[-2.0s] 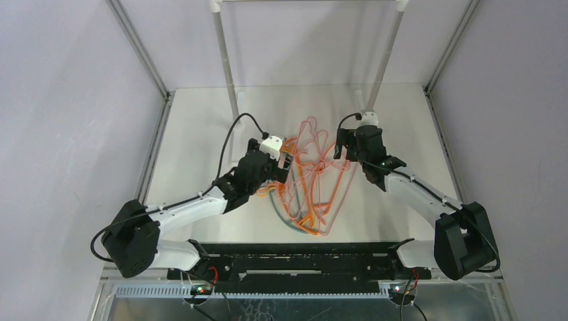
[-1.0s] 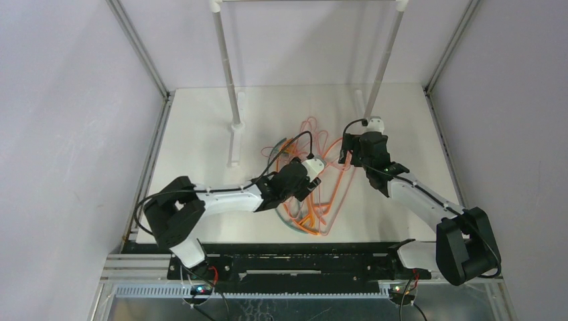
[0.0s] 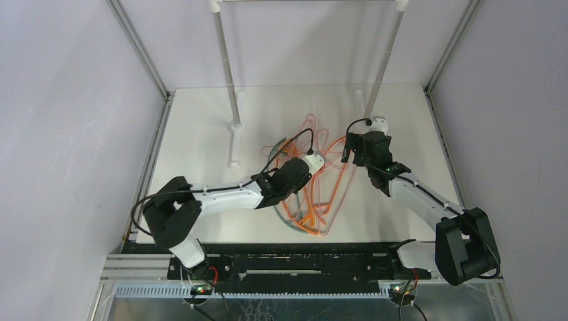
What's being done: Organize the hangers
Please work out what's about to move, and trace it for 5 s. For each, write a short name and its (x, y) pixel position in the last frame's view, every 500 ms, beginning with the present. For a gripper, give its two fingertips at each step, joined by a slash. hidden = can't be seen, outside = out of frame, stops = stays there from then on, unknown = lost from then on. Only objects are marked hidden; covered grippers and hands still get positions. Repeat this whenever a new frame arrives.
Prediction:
pink wire hanger: (310, 159) (303, 156) (294, 136) (285, 116) (267, 51) (253, 44) (237, 49) (238, 49) (235, 50) (241, 48) (240, 52)
robot's left gripper: (298, 174)/(298, 174) (293, 168)/(293, 168) (291, 143)/(291, 143) (279, 122)/(279, 122) (264, 73)/(264, 73) (250, 64)/(250, 64) (231, 81)/(248, 78) (222, 115)/(248, 113) (271, 174)/(291, 181) (297, 174)/(309, 180) (296, 173)/(308, 181)
robot's right gripper: (346, 150)/(370, 152) (352, 154)/(376, 157) (356, 149)/(379, 153) (356, 149)/(379, 153) (356, 150)/(380, 154) (358, 150)/(381, 155) (356, 152)/(379, 156) stops

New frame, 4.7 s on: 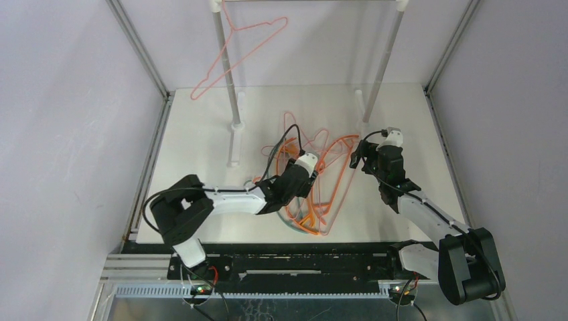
pink wire hanger: (294, 157) (296, 157) (298, 158) (303, 119) (305, 72) (303, 41) (293, 39) (315, 39) (326, 42) (320, 54) (327, 52)
robot's left gripper: (297, 175)/(310, 182) (294, 172)/(305, 178) (297, 175)/(298, 176) (300, 143)/(302, 144) (304, 86)/(305, 86) (306, 74)/(307, 74) (301, 71)/(302, 71) (318, 75)/(319, 74) (307, 92)/(324, 92) (287, 116)/(307, 119) (280, 175)/(294, 177)

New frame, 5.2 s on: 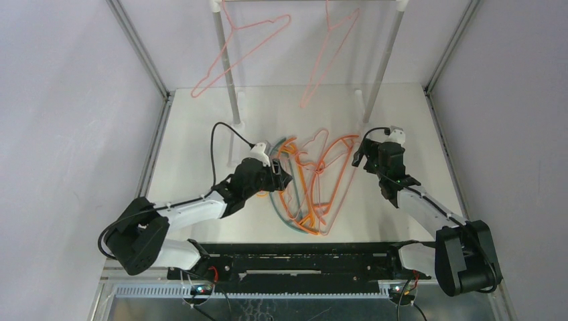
pink wire hanger: (240, 50) (239, 50) (241, 53) (240, 53) (242, 53) (245, 53) (245, 53) (259, 51) stops
pink wire hanger: (337, 176) (337, 176) (337, 176) (337, 176) (338, 176) (338, 177) (337, 184) (326, 179) (286, 169) (261, 160) (242, 145)
robot's left gripper: (279, 176)/(291, 177) (289, 178)/(297, 179) (311, 180)/(319, 182) (315, 191)/(322, 193) (317, 193)/(325, 195) (320, 194)/(325, 195) (324, 194)/(324, 194) (315, 176)/(315, 176) (285, 170)/(285, 170) (258, 161)/(258, 161) (226, 147)/(226, 147)

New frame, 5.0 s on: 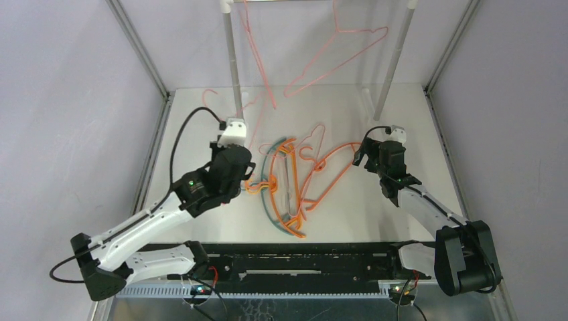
pink wire hanger: (257, 53) (255, 53) (254, 53) (253, 52) (260, 50) (267, 49) (269, 49) stops
pink wire hanger: (240, 144) (238, 114) (239, 93) (240, 71) (246, 62) (249, 57) (249, 56) (250, 55) (253, 55) (249, 63) (230, 83)
robot's left gripper: (224, 145)/(224, 145) (219, 112)/(219, 112) (227, 92)/(227, 92) (231, 69)/(231, 69) (238, 63)/(238, 63) (243, 55)/(243, 55) (242, 58)/(242, 58) (246, 57)/(246, 57) (249, 57)/(249, 57) (240, 67)/(240, 67) (213, 85)/(213, 85)

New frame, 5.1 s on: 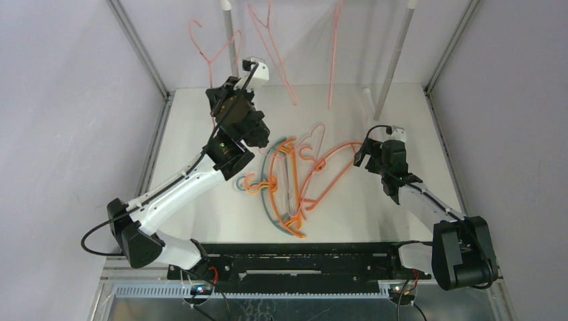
pink wire hanger: (273, 50) (272, 51) (278, 48) (269, 46) (268, 45) (266, 46) (258, 51) stops
pink wire hanger: (226, 87) (230, 74) (250, 51) (251, 37) (262, 37) (265, 41) (254, 50) (283, 39) (283, 40) (282, 42) (274, 49)
pink wire hanger: (301, 166) (301, 166) (301, 166) (301, 166) (301, 166) (301, 166) (301, 166) (301, 166) (296, 165) (291, 165) (306, 151)
robot's left gripper: (210, 89)/(210, 89) (219, 74)/(219, 74) (243, 56)/(243, 56) (241, 44)/(241, 44) (248, 54)/(248, 54) (235, 74)/(259, 84) (208, 100)/(240, 103) (229, 155)/(256, 157) (235, 172)/(260, 172) stops
robot's right gripper: (357, 155)/(379, 161) (357, 155)/(379, 160) (357, 154)/(379, 160) (356, 154)/(377, 160) (356, 154)/(377, 160) (356, 155)/(376, 160) (352, 156)/(373, 161) (318, 159)/(339, 156) (282, 179)/(299, 171) (288, 183)/(288, 183) (297, 174)/(297, 174)

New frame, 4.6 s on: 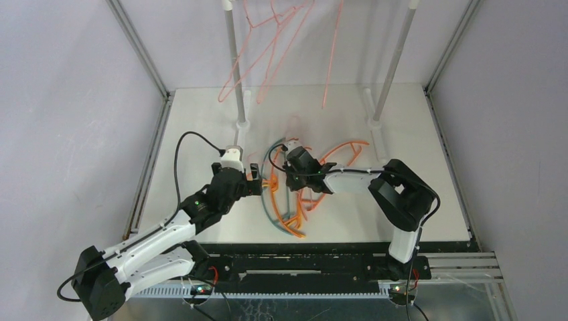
pink wire hanger: (334, 49) (338, 51) (341, 50) (336, 55) (346, 53) (329, 38) (344, 54) (338, 47) (335, 53) (344, 52) (341, 51)
pink wire hanger: (282, 43) (271, 51) (277, 50) (277, 51) (280, 50) (280, 51) (277, 50) (282, 51) stops
pink wire hanger: (290, 165) (312, 146) (340, 147) (354, 151) (357, 147) (323, 162) (355, 141) (368, 104) (350, 93) (355, 60) (366, 41)
robot's right gripper: (288, 183)/(288, 183) (303, 169)/(303, 169) (329, 169)/(329, 169) (341, 179)/(341, 179) (345, 178)/(345, 178) (318, 190)/(318, 190) (340, 170)/(340, 170) (350, 131)/(350, 131) (332, 121)/(332, 121) (341, 87)/(341, 87) (350, 67)/(350, 67)

